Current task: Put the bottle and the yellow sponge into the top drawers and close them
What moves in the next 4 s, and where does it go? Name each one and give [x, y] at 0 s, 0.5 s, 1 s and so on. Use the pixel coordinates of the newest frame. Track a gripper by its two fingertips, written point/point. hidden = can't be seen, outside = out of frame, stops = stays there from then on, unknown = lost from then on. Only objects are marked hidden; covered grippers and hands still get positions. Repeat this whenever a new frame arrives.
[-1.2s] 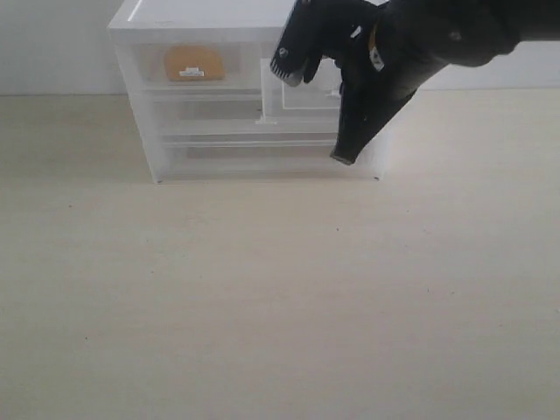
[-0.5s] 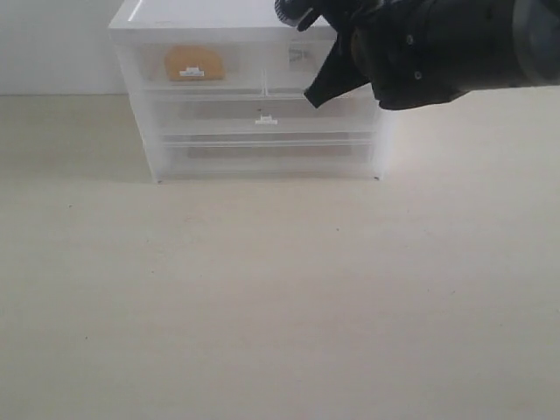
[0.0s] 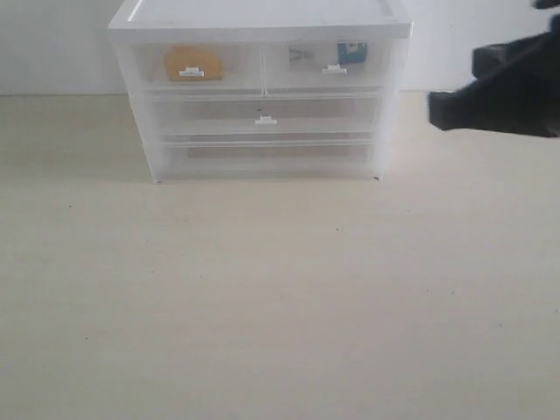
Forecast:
right gripper: [431, 98]/[432, 122] [486, 199]/[480, 222] [522, 258]/[511, 281] outside outside outside outside outside outside

